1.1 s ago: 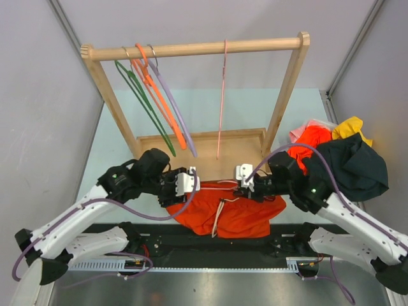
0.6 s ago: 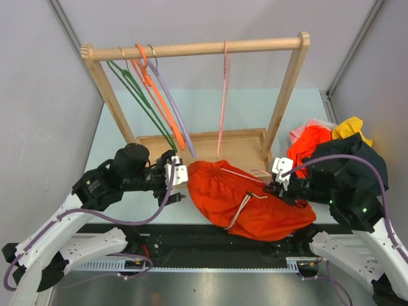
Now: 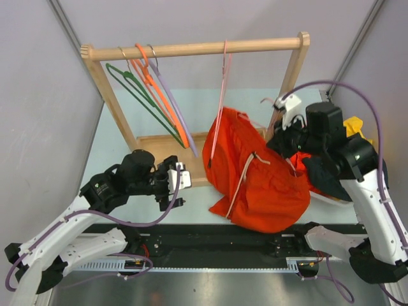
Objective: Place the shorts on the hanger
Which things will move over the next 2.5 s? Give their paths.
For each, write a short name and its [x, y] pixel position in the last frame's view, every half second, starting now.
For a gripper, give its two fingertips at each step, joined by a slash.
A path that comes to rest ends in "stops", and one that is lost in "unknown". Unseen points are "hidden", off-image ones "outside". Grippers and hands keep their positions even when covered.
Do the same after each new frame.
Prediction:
orange shorts: [258, 175] [259, 147] [253, 137] stops
pink wire hanger: [268, 139] [271, 97] [270, 80] stops
pink wire hanger: [221, 102] [221, 102] [222, 102] [225, 102] [227, 100] [229, 99]
robot's left gripper: [182, 174]/[185, 200] [181, 174]/[185, 201] [180, 175]/[184, 201] [172, 170]/[181, 194] [140, 151]/[160, 166] [97, 154]/[126, 160]
robot's right gripper: [268, 144]/[268, 144] [275, 103]/[275, 103] [271, 88]/[271, 88] [262, 86]/[270, 84] [267, 110]/[291, 103] [294, 141]/[320, 138]

